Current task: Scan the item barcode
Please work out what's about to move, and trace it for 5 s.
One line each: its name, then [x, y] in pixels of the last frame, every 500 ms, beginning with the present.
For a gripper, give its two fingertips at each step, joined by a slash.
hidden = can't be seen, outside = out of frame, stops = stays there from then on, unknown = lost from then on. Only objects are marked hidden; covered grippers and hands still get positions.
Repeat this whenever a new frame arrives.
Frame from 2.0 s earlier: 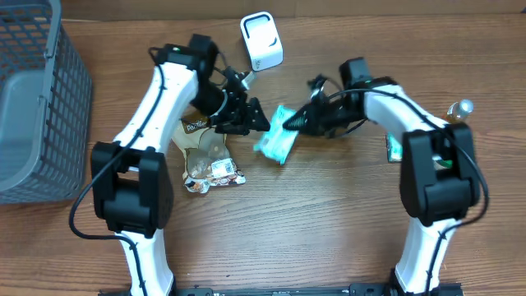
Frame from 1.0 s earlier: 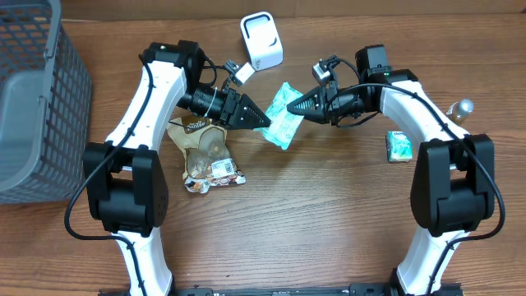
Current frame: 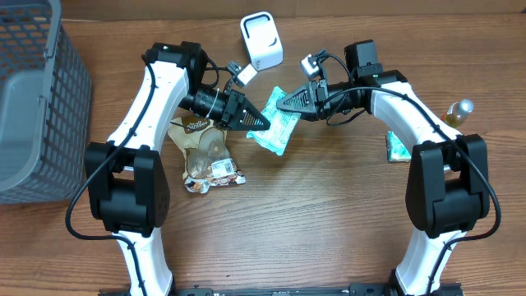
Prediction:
teal wipes packet: [276, 121] [276, 121] [276, 121] [278, 121] [279, 119] [280, 118] [283, 114] hidden hidden hidden [262, 24]
robot's left gripper: [269, 125]/[269, 125] [264, 127]/[273, 124] [276, 134]/[284, 133] [277, 140]/[289, 139] [241, 120]/[256, 116] [169, 99]/[198, 91] [136, 93]/[173, 86] stops
robot's right gripper: [279, 107]/[280, 109] [280, 108]/[280, 108] [280, 108]/[280, 108] [280, 108]/[280, 108] [281, 108]/[281, 109] [282, 105]/[283, 105] [291, 95]/[291, 94] [291, 3]/[291, 2] outside outside [256, 20]/[257, 19]

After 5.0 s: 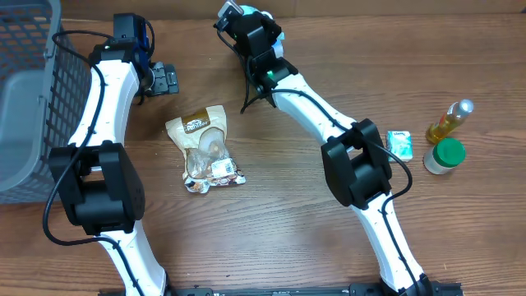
teal wipes packet: [262, 24] [253, 32] hidden hidden hidden [327, 145] [325, 155] [325, 159] [332, 158] [351, 156] [372, 153]
robot's right gripper: [256, 20]/[257, 19] [247, 35]/[248, 34] [252, 33]/[252, 32] [284, 32]/[285, 31] [316, 108]/[317, 108] [329, 139]/[332, 138] [328, 123]/[351, 119] [288, 137]/[305, 136] [286, 153]/[289, 152] [323, 170]/[329, 169] [356, 164]/[364, 165]

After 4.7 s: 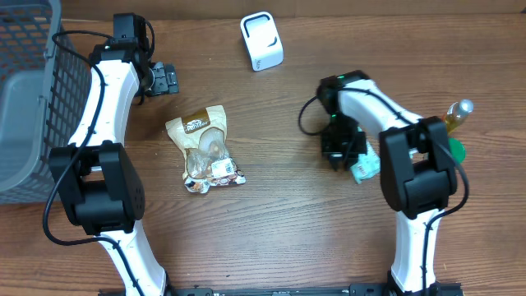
teal wipes packet: [358, 155] [381, 152] [378, 150] [378, 150] [378, 150] [378, 150] [377, 166] [378, 169] [380, 170] [383, 170] [386, 169]
robot's right gripper: [340, 169]/[347, 169] [353, 163]/[362, 164] [338, 137]/[349, 138] [354, 113]/[366, 114] [377, 126]/[388, 128] [377, 113]/[377, 113] [376, 143]/[379, 144] [362, 140]/[364, 140] [357, 170]/[359, 170] [369, 169]/[371, 169] [368, 170]/[371, 170]

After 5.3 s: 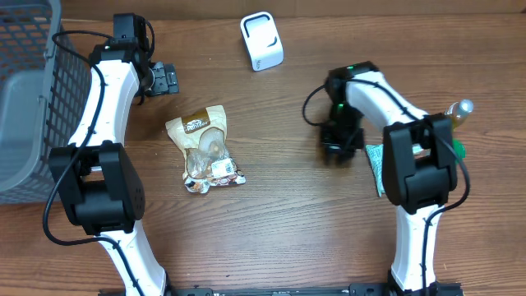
beige and clear snack pouch: [205, 150] [205, 150] [205, 150] [205, 150] [205, 150] [215, 152] [232, 158] [250, 168] [257, 172] stops
robot's left gripper: [132, 93]/[171, 86] [132, 93]/[171, 86] [132, 92]/[170, 85] [172, 118]/[178, 116] [177, 144]/[195, 139] [185, 156]/[199, 153] [223, 153]/[236, 154] [233, 148]/[254, 151] [222, 179]/[241, 181] [219, 184]/[236, 186] [217, 180]/[236, 181]
robot's right gripper: [330, 164]/[337, 165] [259, 148]/[291, 149] [246, 137]/[276, 138] [244, 133]/[274, 133] [247, 129]/[277, 128] [246, 128]/[277, 126] [274, 122]/[305, 126] [291, 127]/[320, 132] [267, 143]/[296, 144] [267, 154]/[296, 154] [266, 153]/[295, 153]

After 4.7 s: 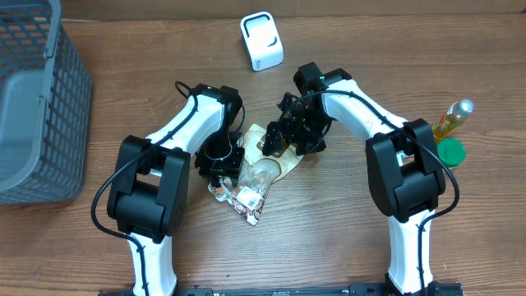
beige and clear snack pouch: [256, 172] [256, 172] [255, 172] [254, 170] [252, 169] [249, 167] [246, 166] [239, 158] [232, 149] [223, 104] [217, 39]
robot's left gripper: [218, 183]/[235, 185] [211, 178]/[232, 179] [213, 194]/[229, 195] [215, 193]/[230, 194] [216, 192]/[231, 193] [215, 192]/[231, 193] [215, 192]/[231, 192] [217, 187]/[232, 187] [195, 112]/[210, 110] [110, 79]/[148, 64] [101, 81]/[140, 65]
robot's right gripper: [267, 154]/[296, 154] [266, 153]/[295, 153] [267, 155]/[297, 155] [268, 159]/[293, 159] [251, 164]/[275, 164] [250, 164]/[262, 164] [249, 166]/[257, 167] [252, 167]/[255, 167] [247, 162]/[249, 162] [236, 106]/[237, 105] [236, 34]/[237, 33]

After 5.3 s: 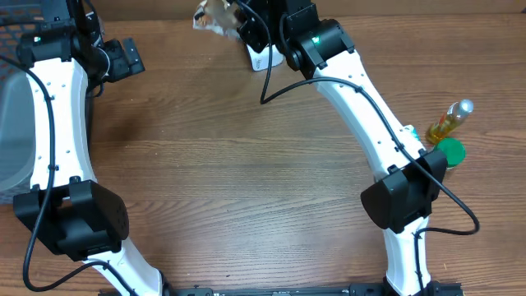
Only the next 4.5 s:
beige and clear snack pouch: [220, 12] hidden hidden hidden hidden [239, 7] [235, 10] [250, 3] [284, 83] [294, 123]
robot's right gripper: [242, 13]/[243, 12] [243, 4]/[243, 3] [245, 9]/[245, 9] [255, 7]/[255, 7] [258, 15]/[258, 15] [255, 28]/[255, 28] [252, 32]/[252, 32] [262, 17]/[262, 17] [293, 93]/[293, 93] [303, 132]/[310, 130]

